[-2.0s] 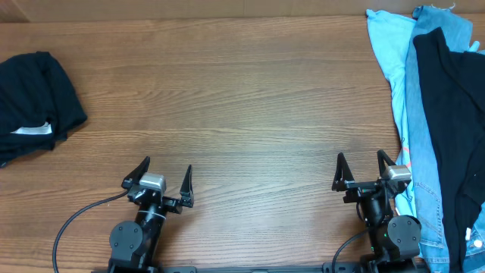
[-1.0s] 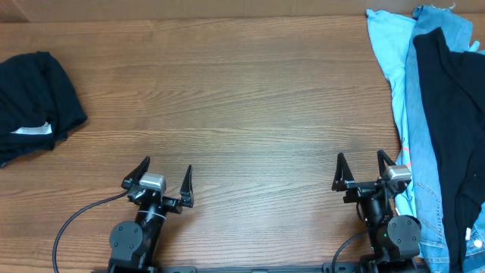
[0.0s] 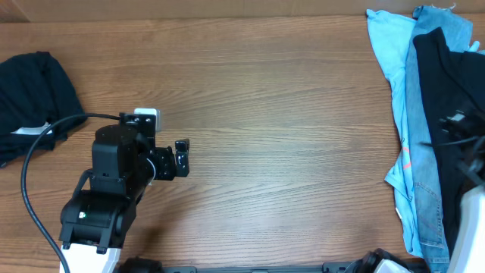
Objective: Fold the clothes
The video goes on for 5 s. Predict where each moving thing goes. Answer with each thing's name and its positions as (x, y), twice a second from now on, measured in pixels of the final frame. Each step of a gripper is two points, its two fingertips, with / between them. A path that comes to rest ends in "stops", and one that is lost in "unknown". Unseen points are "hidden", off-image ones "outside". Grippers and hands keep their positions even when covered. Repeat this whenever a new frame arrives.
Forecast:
black t-shirt: (459, 130) (459, 130) (459, 130) (458, 126) (419, 105) (360, 94) (356, 96) (357, 95) (358, 94) (358, 94) (351, 94)
robot's left gripper: (144, 141)/(185, 141) (144, 141)/(185, 141) (144, 141)/(185, 141) (144, 141)/(186, 141) (145, 140)/(186, 140) (145, 140)/(186, 140) (145, 140)/(186, 140) (145, 136)/(186, 136) (155, 137)/(194, 137) stops
robot's right gripper: (458, 113)/outside (468, 162)/(483, 192) (465, 169)/(478, 192) (464, 182)/(466, 187) (375, 91)/(376, 92) (318, 102)/(341, 104) (344, 123)/(363, 128) (306, 92)/(310, 92) (309, 99)/(327, 97) (305, 119)/(318, 120) (320, 124)/(321, 124)

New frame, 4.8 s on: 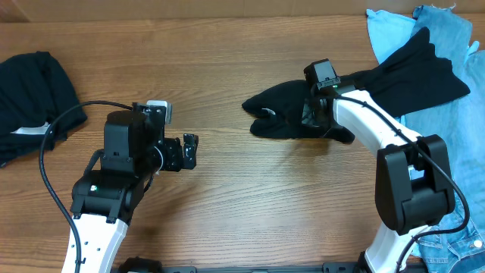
black t-shirt: (358, 94) (341, 94) (334, 94) (332, 94) (306, 103) (260, 120) (251, 125) (250, 126) (240, 105) (242, 115) (237, 124)
robot's left gripper: (156, 137)/(195, 138) (171, 116)/(210, 124) (219, 94)/(250, 108) (247, 83)/(271, 105) (260, 89)/(260, 89) (161, 116)/(162, 116) (156, 118)/(156, 118) (156, 119)/(156, 119) (151, 105)/(151, 105) (90, 96)/(90, 96) (93, 63)/(94, 63)
robot's right gripper: (315, 120)/(324, 121) (308, 56)/(308, 56) (286, 62)/(286, 62) (286, 62)/(286, 62) (286, 63)/(286, 63) (325, 65)/(355, 66) (285, 58)/(307, 54) (254, 73)/(274, 68) (311, 41)/(311, 41) (423, 58)/(424, 58) (379, 40)/(379, 40)

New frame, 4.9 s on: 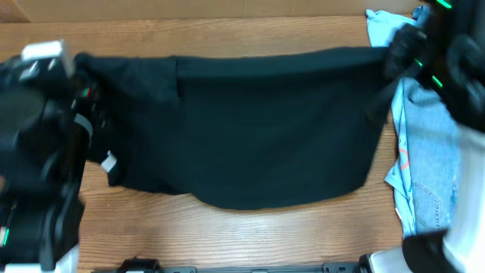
black t-shirt: (237, 125) (237, 120) (236, 114) (236, 110) (235, 110) (235, 111) (235, 111) (235, 111) (231, 109) (226, 106) (229, 112)
robot's left gripper: (80, 75)/(80, 75) (104, 48)/(144, 39) (120, 155)/(161, 141) (141, 184)/(172, 166) (147, 177)/(161, 167) (136, 184)/(158, 167) (138, 186)/(152, 173) (159, 176)/(159, 176) (152, 163)/(152, 163) (142, 164)/(142, 164) (132, 160)/(132, 160)
robot's right gripper: (399, 45)/(399, 46) (348, 23)/(379, 28) (367, 76)/(401, 87) (361, 117)/(394, 128) (361, 116)/(395, 127) (362, 115)/(396, 125) (364, 115)/(397, 125) (363, 115)/(397, 125) (337, 147)/(364, 158) (346, 150)/(346, 151) (355, 135)/(355, 135)

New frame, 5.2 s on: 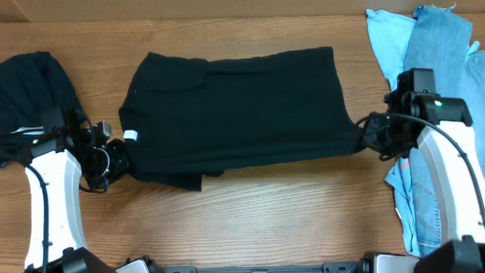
black t-shirt: (232, 115) (261, 114) (254, 107) (246, 100) (239, 94) (239, 92) (239, 89) stops
robot's left gripper: (132, 168)/(133, 168) (96, 124)/(96, 124) (91, 46)/(91, 46) (101, 45)/(102, 45) (152, 143)/(152, 143) (155, 134)/(155, 134) (153, 112)/(154, 112) (147, 132)/(159, 124) (177, 165)/(195, 159) (189, 162)/(189, 162) (177, 94)/(187, 91)
robot's right gripper: (367, 144)/(367, 144) (444, 74)/(445, 74) (370, 14)/(370, 14) (381, 47)/(381, 47) (371, 124)/(371, 124) (364, 119)/(364, 119) (357, 89)/(362, 91) (352, 97)/(363, 101) (350, 104)/(361, 107) stops

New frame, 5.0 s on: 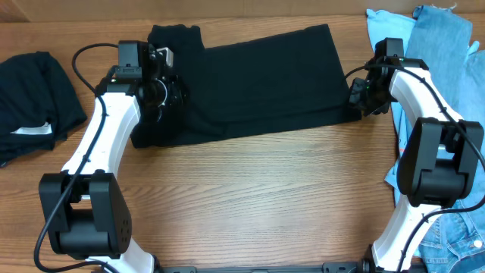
robot's left gripper: (177, 94)/(187, 91) (180, 131)/(185, 127) (187, 131)/(198, 122) (195, 127)/(199, 123) (213, 92)/(213, 92) (197, 95)/(209, 85) (166, 137)/(185, 128) (166, 144)/(185, 136) (166, 144)/(185, 136) (165, 145)/(184, 137) (164, 147)/(183, 139)
robot's right gripper: (350, 104)/(361, 108) (350, 104)/(361, 108) (350, 104)/(361, 108) (350, 105)/(361, 108) (350, 105)/(361, 108) (350, 105)/(361, 108) (346, 100)/(364, 106) (346, 97)/(358, 101) (343, 89)/(345, 90) (350, 96)/(364, 102) (352, 110)/(358, 111)

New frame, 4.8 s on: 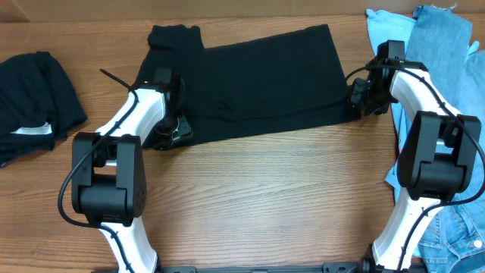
black t-shirt: (241, 86) (242, 98) (240, 110) (231, 120) stops
robot's left gripper: (164, 146)/(183, 138) (162, 151)/(178, 145) (140, 173)/(156, 164) (134, 180)/(152, 170) (109, 154)/(132, 141) (116, 164)/(137, 152) (102, 105)/(138, 90) (137, 71)/(163, 61) (155, 59)/(179, 56) (143, 66)/(164, 62) (153, 71)/(154, 71)
robot's right gripper: (348, 102)/(362, 107) (353, 120)/(353, 120) (355, 167)/(359, 168) (360, 170)/(361, 171) (367, 134)/(370, 135) (367, 133)/(370, 134) (349, 67)/(382, 77) (346, 71)/(379, 80) (347, 74)/(381, 84) (349, 82)/(382, 91) (350, 82)/(382, 91)

